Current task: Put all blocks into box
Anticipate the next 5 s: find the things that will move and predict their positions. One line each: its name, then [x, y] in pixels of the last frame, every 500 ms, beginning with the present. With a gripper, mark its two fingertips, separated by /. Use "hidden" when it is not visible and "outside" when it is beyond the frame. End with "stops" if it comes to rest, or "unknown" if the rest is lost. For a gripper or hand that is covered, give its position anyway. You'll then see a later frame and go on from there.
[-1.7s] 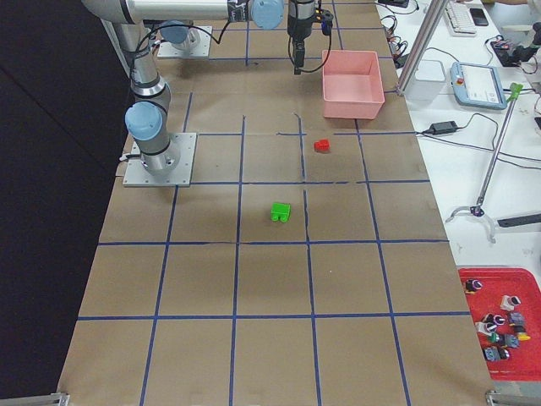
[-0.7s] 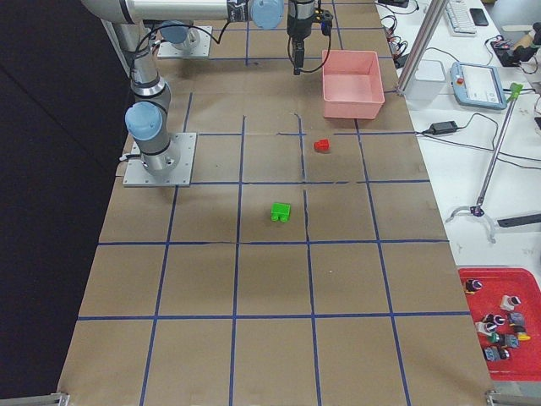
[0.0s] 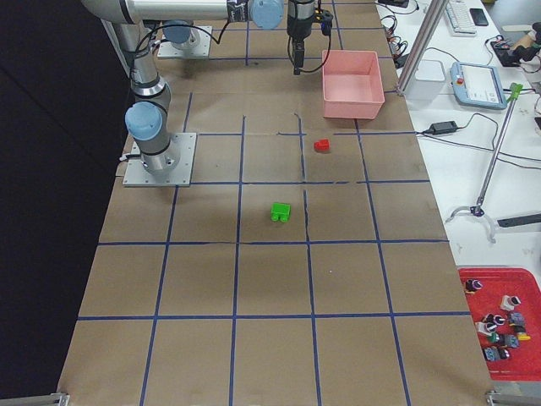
green block: [281, 211] [281, 211] [281, 211] [281, 211] [281, 211] [281, 211] [281, 211] [281, 211] [281, 211] [283, 208] [297, 182]
robot's left gripper: outside outside outside outside outside outside [284, 7]/[271, 11] [281, 14]/[267, 18] [279, 18]/[265, 21] stops
robot's right gripper: [296, 59]/[297, 75] [296, 60]/[297, 75] [299, 68]/[302, 84] [311, 93]/[316, 111] [309, 142]/[312, 164] [301, 178]/[300, 200] [294, 189]/[291, 210] [287, 201]/[282, 222] [283, 204]/[279, 225] [280, 207]/[276, 225] [280, 208]/[277, 222]

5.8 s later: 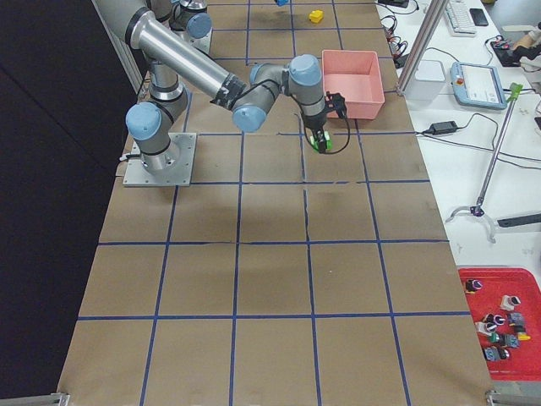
green block: [320, 141] [344, 94] [358, 64] [352, 73] [347, 82] hidden hidden hidden [344, 85] stops
blue block: [281, 1] hidden hidden hidden hidden hidden hidden hidden [345, 74] stops
robot's left gripper: [287, 3]/[277, 6] outside outside outside [334, 0]/[337, 5] [347, 26]/[351, 32] [350, 55]/[354, 62] [350, 53]/[355, 63] [350, 18]/[356, 28] outside outside
robot's right gripper: [317, 143]/[321, 155] [343, 77]/[351, 87] [357, 57]/[367, 66] [349, 64]/[362, 76] [345, 66]/[359, 81] [347, 88]/[358, 103] [339, 120]/[346, 134] [327, 133]/[330, 147] [319, 139]/[320, 153] [317, 142]/[318, 151] [323, 140]/[324, 145]

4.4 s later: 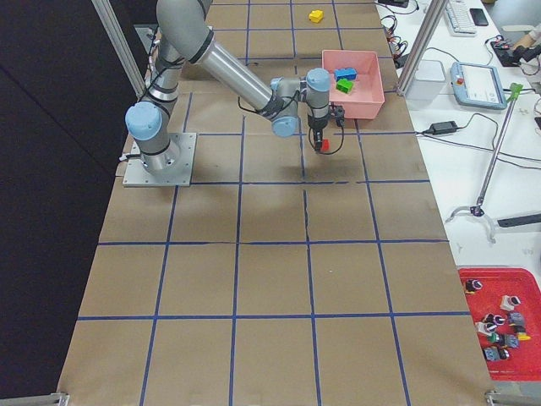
red block: [321, 145] [326, 141] [335, 121] [346, 92] [357, 64] hidden hidden hidden hidden hidden hidden
robot's left gripper: outside outside outside outside outside/[328, 0] [309, 11]/[323, 15] [308, 15]/[322, 18] [310, 18]/[321, 20] [313, 13]/[323, 15] outside outside
robot's right gripper: [317, 141]/[318, 152] [321, 142]/[322, 147] [345, 104]/[347, 110] [352, 68]/[356, 73] [353, 67]/[357, 71] [345, 64]/[356, 75] [335, 68]/[344, 81] [306, 56]/[313, 71] [276, 57]/[281, 72] [271, 57]/[276, 73] [271, 58]/[275, 74]

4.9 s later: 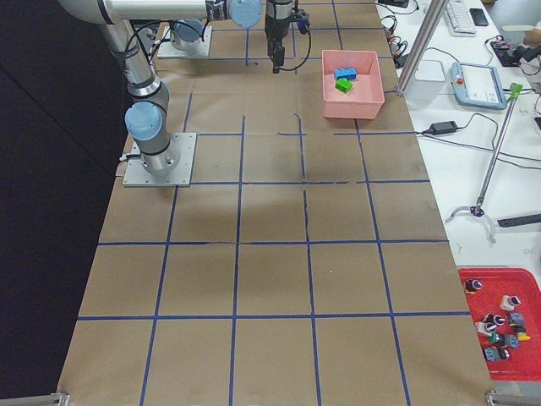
yellow block: hidden hidden [344, 10] [352, 36] [360, 61] [366, 81] stops
robot's left gripper: outside outside [341, 17]/[345, 23] [345, 48]/[349, 56] [348, 49]/[355, 60] [344, 16]/[353, 26] outside/[329, 0] outside outside stops

